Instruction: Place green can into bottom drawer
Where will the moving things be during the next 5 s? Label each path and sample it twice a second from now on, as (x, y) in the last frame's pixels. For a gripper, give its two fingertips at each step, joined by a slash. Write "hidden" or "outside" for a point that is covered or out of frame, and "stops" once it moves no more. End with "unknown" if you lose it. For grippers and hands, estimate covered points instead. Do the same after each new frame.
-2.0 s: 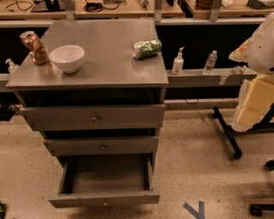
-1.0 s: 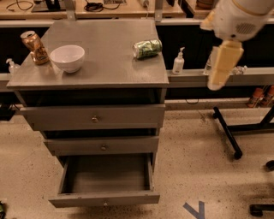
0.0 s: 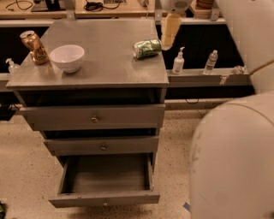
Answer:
green can: (147, 49) (147, 49) (147, 49) (147, 49) (147, 49) (147, 49) (147, 50) (151, 47) (157, 39) (167, 39) (166, 38)
robot gripper: (166, 49)/(164, 44) (160, 51)/(159, 44) (153, 53)/(154, 45) (149, 55)/(150, 45) (147, 58)/(148, 46) (146, 60)/(147, 47) (143, 59)/(145, 48) (147, 56)/(147, 44) (154, 49)/(149, 31) (161, 48)/(159, 30) (158, 47)/(158, 29)

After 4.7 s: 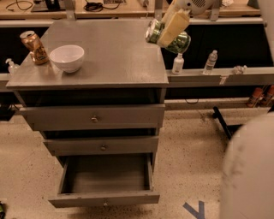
green can: (168, 36) (165, 40) (164, 45) (161, 59) (150, 84) (140, 110) (133, 126) (128, 133) (124, 144) (120, 161) (118, 172)
robot gripper: (160, 45)/(160, 27) (156, 48)/(158, 30) (154, 54)/(157, 35) (150, 67)/(154, 47) (141, 91)/(147, 72) (132, 116)/(139, 98) (124, 131)/(134, 114) (120, 138)/(130, 121) (118, 148)/(126, 133) (116, 165)/(123, 151) (113, 175)/(120, 163)

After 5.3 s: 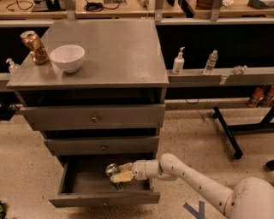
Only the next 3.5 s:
robot gripper: (111, 179)/(118, 168) (111, 180)/(118, 171) (111, 179)/(117, 172) (111, 175)/(117, 172) (112, 172)/(117, 170) (113, 173)/(119, 172) (111, 175)/(117, 174) (111, 175)/(117, 176)

